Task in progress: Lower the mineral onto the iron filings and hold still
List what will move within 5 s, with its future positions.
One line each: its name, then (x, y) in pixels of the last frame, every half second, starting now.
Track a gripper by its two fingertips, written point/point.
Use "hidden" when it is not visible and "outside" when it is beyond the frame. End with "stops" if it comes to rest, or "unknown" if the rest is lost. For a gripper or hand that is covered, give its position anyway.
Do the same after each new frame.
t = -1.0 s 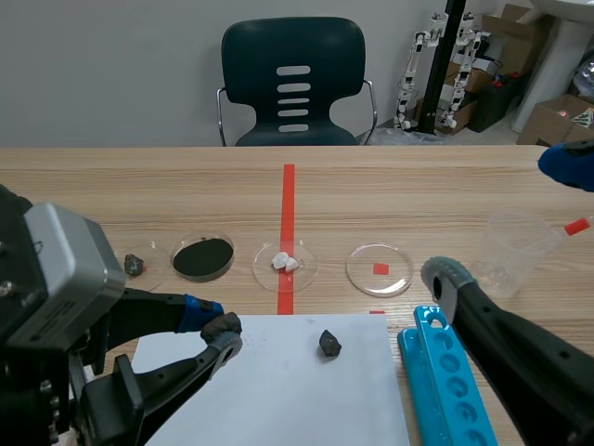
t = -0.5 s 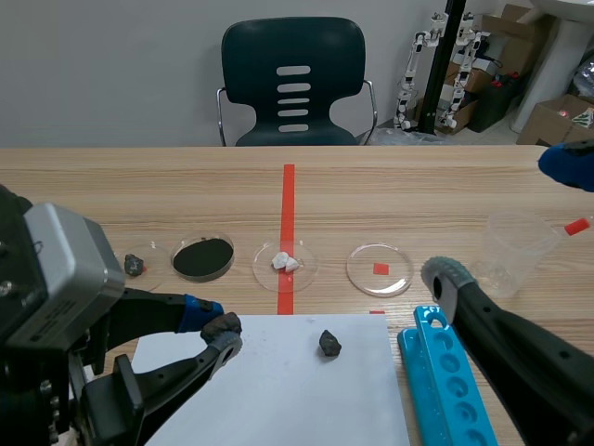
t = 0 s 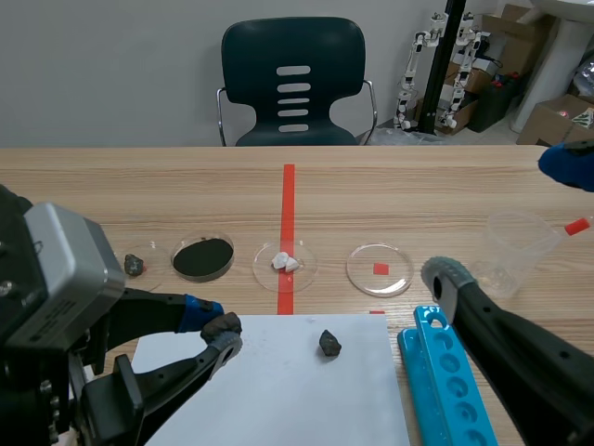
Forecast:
dark mineral rock: (221, 328) (202, 337) (201, 289) hidden hidden hidden hidden hidden hidden hidden (207, 175)
robot's left gripper: (216, 317)/(225, 330) (200, 325)/(209, 338) (194, 278)/(205, 284) (198, 240)/(208, 242) (215, 228)/(224, 228) (205, 236)/(213, 236) (202, 247)/(210, 247) (202, 247)/(210, 246) (202, 247)/(210, 246) (203, 223)/(211, 223) (199, 172)/(209, 176)

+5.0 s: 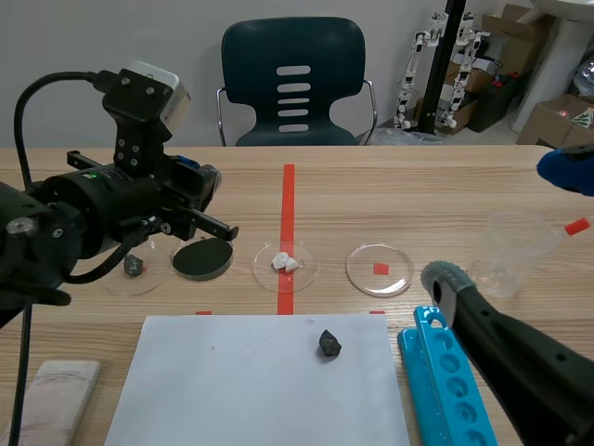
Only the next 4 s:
dark mineral rock: (207, 175) (254, 255) (254, 325) (242, 312) stops
robot's left gripper: (199, 172)/(209, 176) (248, 245)/(259, 256) (249, 316)/(260, 330) (236, 302)/(247, 315) stops

